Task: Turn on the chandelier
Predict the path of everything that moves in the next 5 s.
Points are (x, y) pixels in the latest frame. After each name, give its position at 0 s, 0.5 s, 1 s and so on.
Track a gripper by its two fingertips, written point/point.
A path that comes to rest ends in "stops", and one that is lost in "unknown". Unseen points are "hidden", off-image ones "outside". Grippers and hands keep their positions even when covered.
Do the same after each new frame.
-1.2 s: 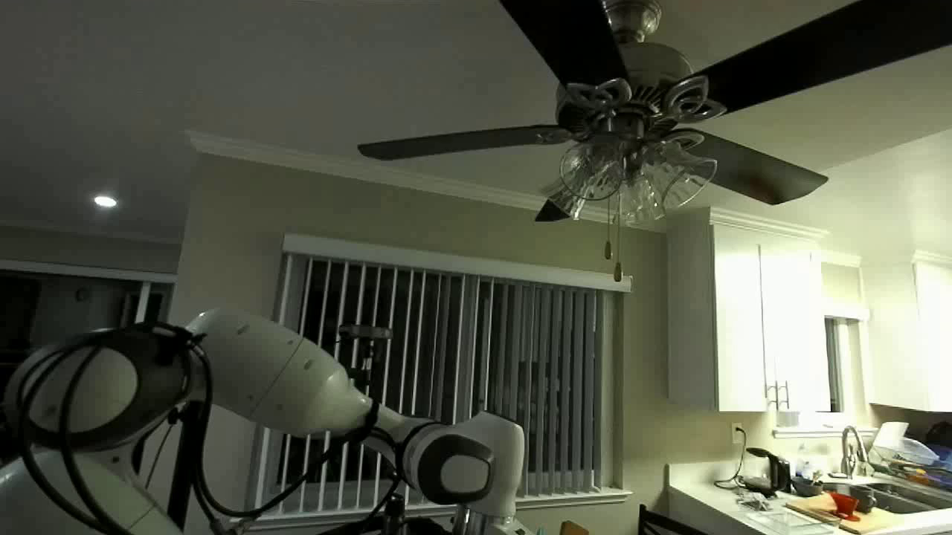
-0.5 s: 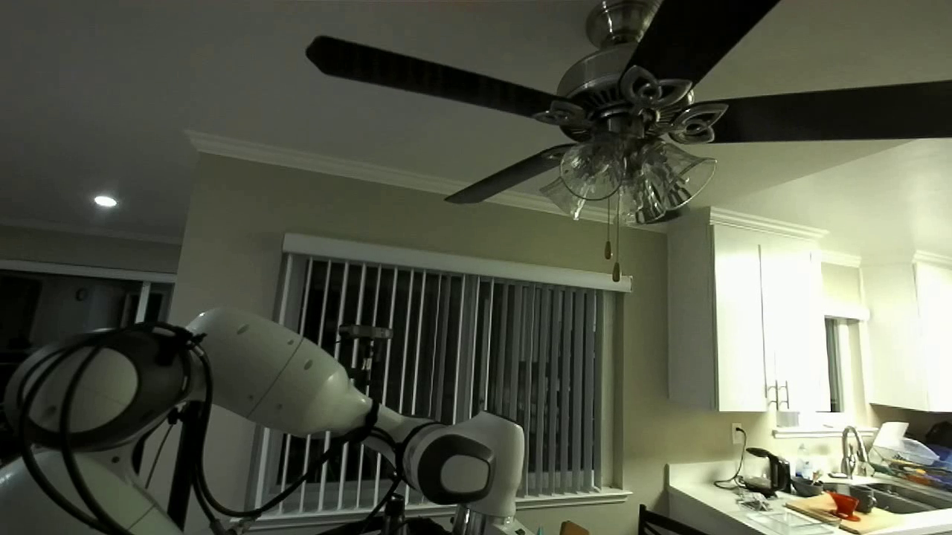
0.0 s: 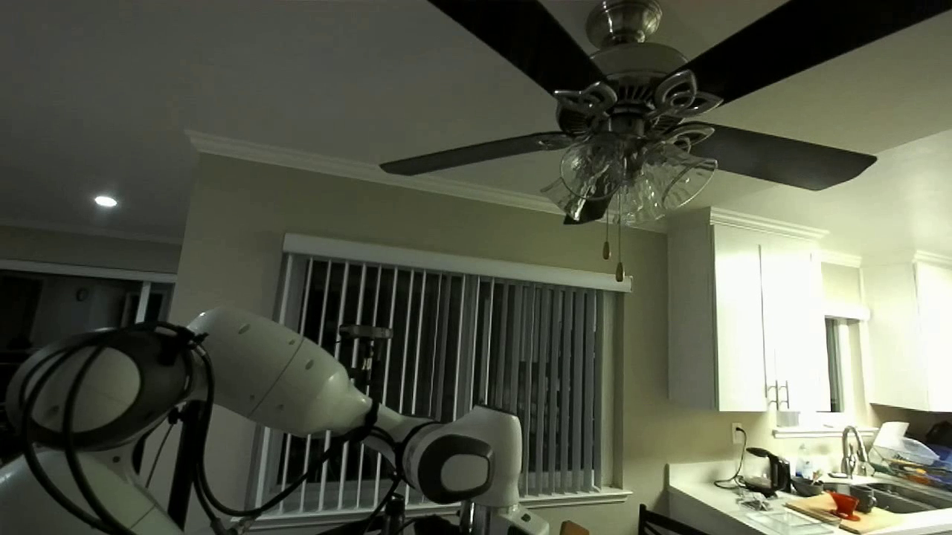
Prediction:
gripper: outside (557, 528)/(529, 509) (592, 444)/(567, 435) (617, 407)/(597, 400) (616, 409)/(596, 402) (633, 384)/(612, 378) (651, 359)/(628, 355) (641, 329)/(616, 327) (645, 307)/(620, 306) (634, 285)/(610, 286) (630, 268)/(607, 271)

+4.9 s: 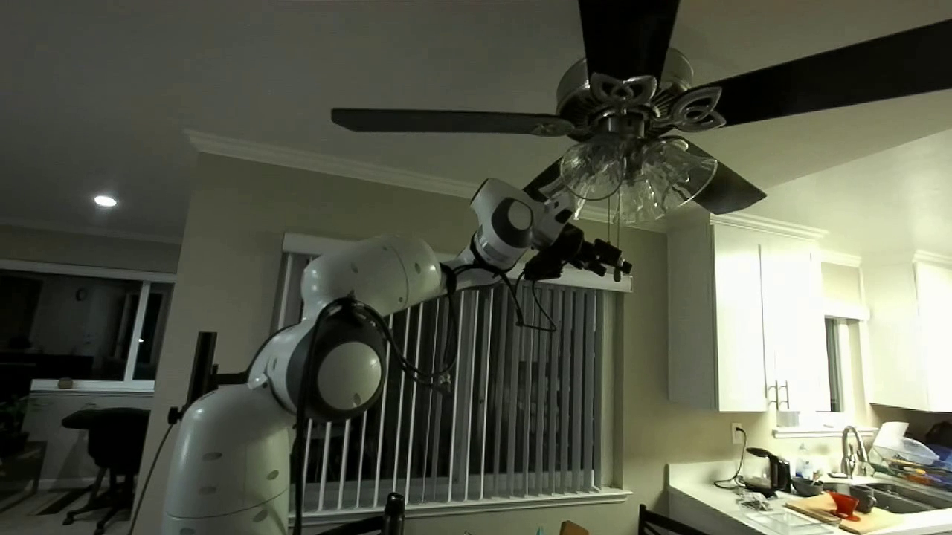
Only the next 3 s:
gripper: (630, 270)/(607, 272) (633, 266)/(619, 268) (630, 266)/(626, 267) (636, 271)/(632, 272) (640, 278)/(633, 280) (645, 296)/(629, 301) (648, 311)/(627, 317)

